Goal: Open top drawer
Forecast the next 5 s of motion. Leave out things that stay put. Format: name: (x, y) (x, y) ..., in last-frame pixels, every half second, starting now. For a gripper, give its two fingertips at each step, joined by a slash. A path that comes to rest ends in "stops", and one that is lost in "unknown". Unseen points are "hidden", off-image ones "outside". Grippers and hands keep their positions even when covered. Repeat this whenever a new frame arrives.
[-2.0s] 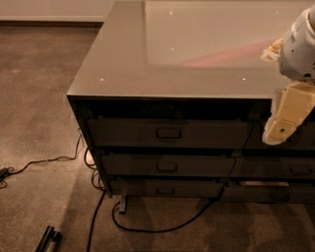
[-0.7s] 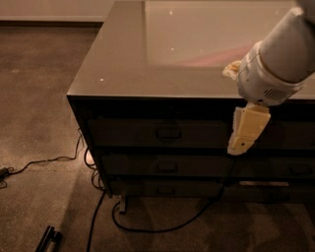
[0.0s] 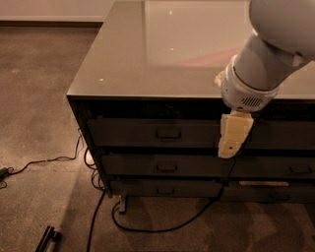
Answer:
robot gripper: (223, 156)/(216, 82) (216, 156)/(205, 85) (213, 157)/(203, 92) (209, 158)/(201, 99) (205, 161)/(197, 105) (202, 164)/(194, 109) (196, 167)/(191, 114) (189, 165)/(187, 115) (187, 166)/(188, 118) (187, 166)/(189, 120) (190, 165)/(192, 120)

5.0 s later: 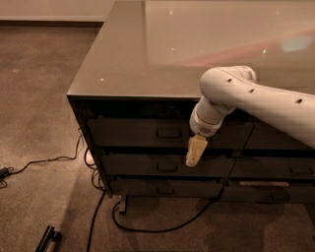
grey drawer with metal handle: (170, 129) (170, 129) (170, 129) (170, 129) (170, 129) (170, 129) (170, 132) (170, 141) (170, 145) stops
green chip bag: (165, 107) (165, 107) (165, 107) (165, 107) (165, 107) (165, 107) (165, 112) (164, 123) (164, 128) stops
robot gripper: (190, 165)/(192, 120) (186, 166)/(189, 121) (183, 165)/(185, 120) (181, 163)/(183, 119) (184, 160)/(186, 119) (187, 155)/(187, 125) (188, 147)/(186, 138) (190, 157)/(187, 144) (194, 170)/(187, 143) (199, 180)/(185, 129) (202, 185)/(186, 132)

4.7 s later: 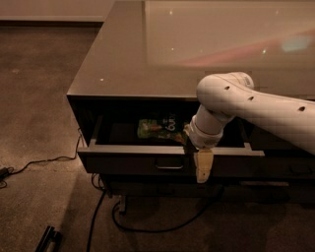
grey drawer with metal handle: (170, 145) (170, 145) (171, 146) (171, 150) (171, 157) (171, 159) (171, 157) stops
green chip bag: (164, 128) (164, 128) (164, 129) (164, 135) (164, 144) (164, 147) (164, 143) (164, 142) stops
robot gripper: (201, 182)/(185, 128) (202, 186)/(187, 133) (202, 189)/(189, 142) (201, 186)/(193, 157) (201, 185)/(195, 169) (201, 186)/(196, 172) (198, 184)/(191, 162) (198, 186)/(187, 151) (203, 190)/(187, 140) (205, 187)/(188, 135) (199, 169)/(191, 142)

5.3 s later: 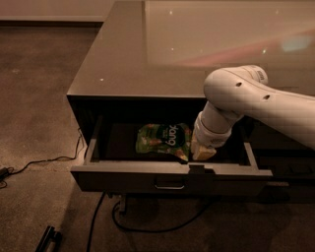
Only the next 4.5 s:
grey drawer with metal handle: (171, 155) (171, 155) (171, 155) (171, 158) (171, 160) (171, 168) (172, 175) (172, 176) stops
green chip bag: (164, 141) (164, 141) (164, 141) (164, 146) (164, 149) (164, 159) (164, 168) (164, 169) (164, 170) (164, 172)
robot gripper: (196, 159)/(193, 150) (195, 160)/(193, 154) (194, 164)/(192, 159) (195, 166)/(193, 162) (199, 174)/(197, 169) (205, 188)/(202, 183) (213, 199)/(210, 193) (215, 201)/(212, 196) (216, 204)/(213, 198) (216, 206)/(211, 189)

